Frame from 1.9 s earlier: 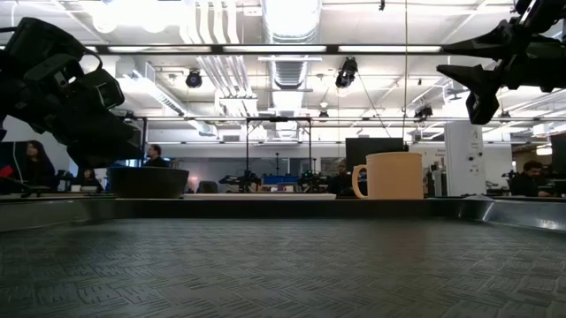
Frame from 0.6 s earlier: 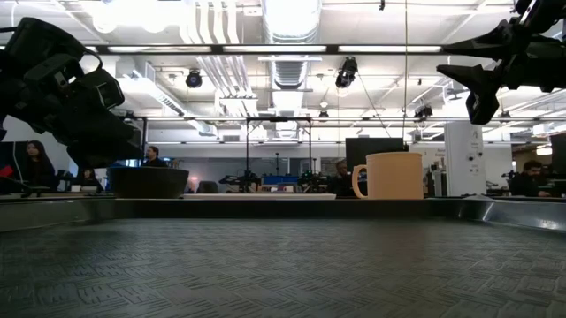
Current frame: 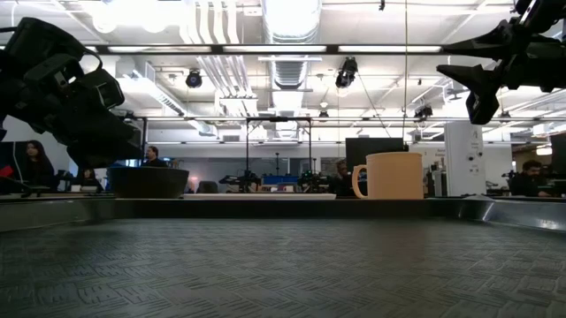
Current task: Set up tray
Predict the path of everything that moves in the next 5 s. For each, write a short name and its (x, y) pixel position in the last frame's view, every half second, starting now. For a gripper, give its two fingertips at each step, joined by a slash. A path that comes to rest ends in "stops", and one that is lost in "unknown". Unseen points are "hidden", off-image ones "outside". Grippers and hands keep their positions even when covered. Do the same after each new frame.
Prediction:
robot's left gripper: (139, 164)/(133, 149) (139, 164)/(133, 149) (139, 164)/(133, 149) (139, 164)/(133, 149) (139, 164)/(133, 149) (139, 164)/(133, 149) (139, 164)/(133, 149) (150, 142)/(146, 122) (172, 91)/(171, 67) (174, 84)/(173, 61) (174, 84)/(173, 61)
robot's right gripper: (442, 53)/(436, 68) (442, 53)/(436, 68) (442, 53)/(436, 68) (442, 53)/(436, 68) (442, 53)/(436, 68) (442, 53)/(436, 68) (433, 66)/(432, 80) (423, 73)/(424, 87) (401, 53)/(407, 62) (354, 127)/(363, 132) (320, 167)/(335, 175)

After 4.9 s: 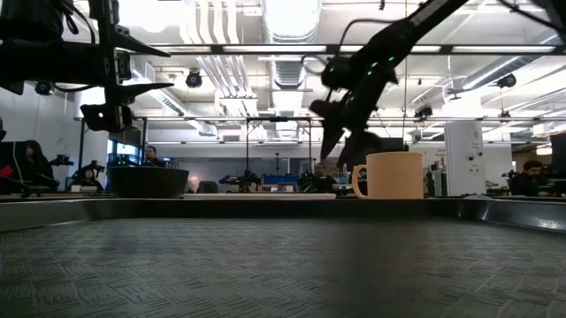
white plate: (259, 197) (259, 197) (259, 197) (262, 186) (265, 176) (280, 119) (291, 188) (285, 246) (257, 237) (246, 234) (246, 234)
light orange mug: (390, 177) (390, 177) (390, 177) (390, 177) (390, 177) (390, 177) (392, 176) (401, 174) (408, 177) stops
robot's left gripper: (174, 84)/(173, 61) (174, 85)/(173, 61) (176, 96)/(177, 73) (177, 102)/(179, 79) (181, 84)/(181, 61) (186, 39)/(182, 14) (185, 40)/(181, 15) (184, 46)/(180, 20) (184, 51)/(180, 26) (176, 95)/(183, 77) (177, 117)/(188, 105)
robot's right gripper: (322, 161)/(336, 168) (317, 189)/(332, 196) (316, 197)/(327, 200) (319, 207)/(321, 207) (313, 157)/(313, 157) (328, 122)/(328, 122) (330, 173)/(330, 173) (324, 204)/(324, 204) (314, 177)/(319, 182) (317, 129)/(329, 131) (393, 145)/(404, 142)

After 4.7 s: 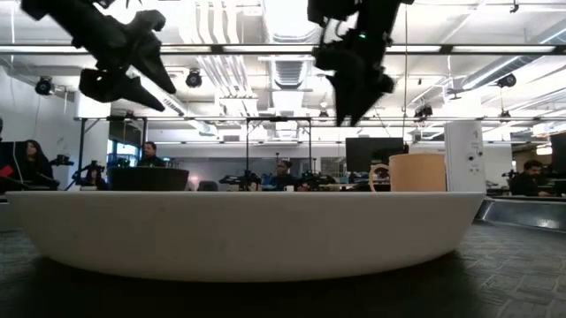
light orange mug: (411, 178) (411, 178) (411, 178) (410, 178) (409, 178) (402, 178) (359, 170) (311, 172) (265, 175) (247, 177) (248, 177)
robot's left gripper: (167, 109)/(177, 96) (177, 121)/(188, 109) (176, 121)/(188, 109) (176, 121)/(188, 110) (172, 128)/(184, 117) (163, 135)/(176, 124) (171, 129)/(183, 117) (172, 128)/(184, 116) (177, 126)/(189, 114) (201, 145)/(213, 135) (219, 163)/(234, 155)
robot's right gripper: (345, 127)/(357, 128) (414, 156)/(424, 151) (421, 176)/(430, 173) (409, 169)/(418, 165) (413, 165)/(418, 162) (404, 169)/(405, 168) (367, 151)/(367, 151) (303, 152)/(304, 152) (254, 139)/(262, 144) (289, 117)/(300, 121) (323, 123)/(335, 125)

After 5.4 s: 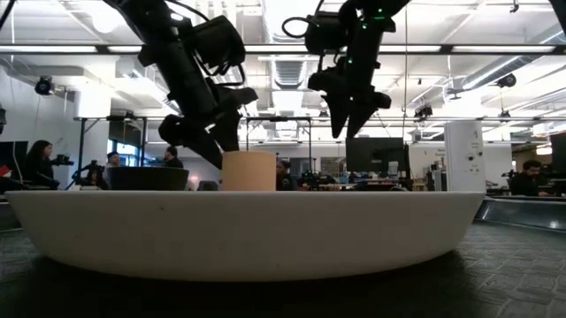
white plate: (246, 234) (246, 234) (246, 234) (253, 235) (265, 237) (280, 238) (290, 240) (282, 250) (274, 259) (270, 265) (270, 265)
light orange mug: (249, 177) (226, 152) (172, 128) (135, 137) (118, 163) (118, 168) stops
robot's left gripper: (231, 169)/(240, 165) (213, 160)/(213, 160) (155, 113)/(155, 113) (109, 147)/(109, 147) (94, 149)/(94, 149) (85, 147)/(91, 147) (84, 123)/(91, 123) (104, 75)/(109, 74) (104, 67)/(109, 66) (125, 66)/(128, 65) (128, 113)/(144, 110)
robot's right gripper: (337, 138)/(349, 139) (332, 138)/(344, 140) (328, 137)/(341, 140) (332, 140)/(342, 141) (360, 157)/(364, 157) (382, 173)/(383, 175) (379, 177)/(379, 180) (364, 205)/(365, 207) (337, 201)/(338, 203) (323, 127)/(328, 133) (342, 96)/(352, 109)

